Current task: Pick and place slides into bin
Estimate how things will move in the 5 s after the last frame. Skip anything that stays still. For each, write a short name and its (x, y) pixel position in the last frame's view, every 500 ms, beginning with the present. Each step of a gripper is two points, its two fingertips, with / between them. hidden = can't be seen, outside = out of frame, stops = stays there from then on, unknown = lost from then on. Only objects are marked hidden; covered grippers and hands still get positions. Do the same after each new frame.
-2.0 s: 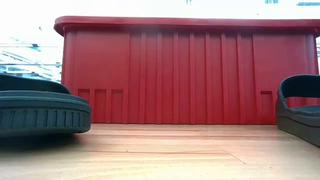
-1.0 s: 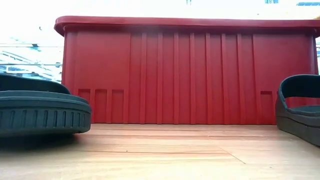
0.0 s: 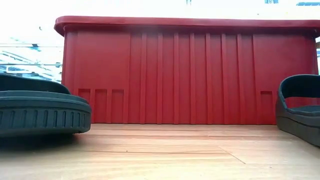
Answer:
black slide sandal: hidden hidden hidden hidden hidden hidden hidden (193, 4) (174, 7) (173, 6) (168, 6)
right gripper: outside outside outside outside outside outside outside (221, 1)/(223, 12) (197, 6)/(198, 18) (195, 4)/(194, 17) (191, 4)/(190, 17)

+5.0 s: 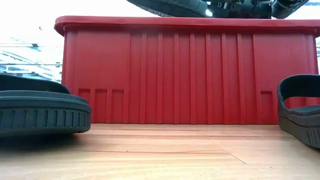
black slide sandal: (168, 6) (166, 6) (165, 6) (155, 6) (151, 10) hidden hidden hidden hidden hidden hidden
left gripper: outside outside outside outside (152, 7)/(146, 15) (152, 19)/(145, 25) (150, 32)/(143, 36) (151, 42)/(144, 46) outside outside outside
right gripper: (191, 4)/(190, 17) (190, 4)/(190, 17) (193, 2)/(192, 13) (199, 0)/(203, 14) (212, 7)/(217, 19) (219, 10)/(221, 18) stops

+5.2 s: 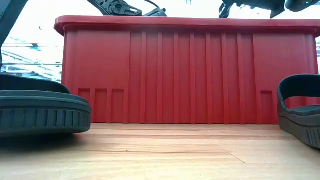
left gripper: outside outside (146, 41)/(134, 45) (141, 32)/(131, 36) (135, 18)/(128, 22) (131, 10)/(126, 13) (129, 10)/(123, 13) (127, 10)/(122, 12) (126, 11)/(121, 14) (125, 9)/(121, 12) (126, 2)/(122, 6)

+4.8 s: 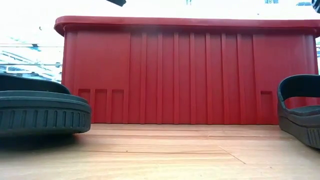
black slide sandal: (34, 107) (34, 107) (34, 107) (34, 107) (36, 107) (39, 108) (42, 108) (49, 108) (59, 108) (88, 48) hidden

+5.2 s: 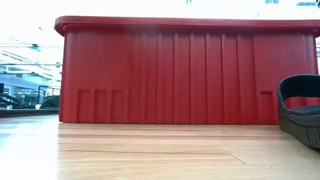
black slide sandal: hidden hidden hidden hidden (218, 1) hidden hidden hidden (235, 0) (230, 0) (217, 1)

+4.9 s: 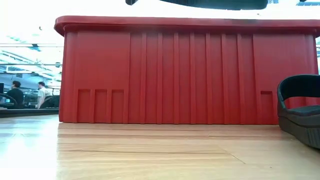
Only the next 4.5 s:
left gripper: outside outside outside outside outside outside outside outside (172, 7)/(170, 16) (177, 21)/(173, 28)
right gripper: outside outside (220, 29)/(228, 31) (223, 33)/(231, 35) (225, 41)/(233, 43) outside outside outside outside outside

